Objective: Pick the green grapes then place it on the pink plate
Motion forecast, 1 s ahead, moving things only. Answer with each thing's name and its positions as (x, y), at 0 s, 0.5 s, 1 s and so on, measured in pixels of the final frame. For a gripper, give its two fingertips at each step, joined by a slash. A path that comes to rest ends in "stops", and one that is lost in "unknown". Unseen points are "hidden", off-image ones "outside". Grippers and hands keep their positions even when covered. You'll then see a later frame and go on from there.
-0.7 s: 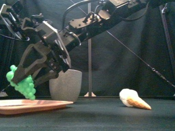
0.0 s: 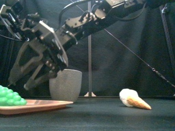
right gripper: (9, 83)/(25, 88) (39, 33)/(46, 43) (73, 23)/(73, 33)

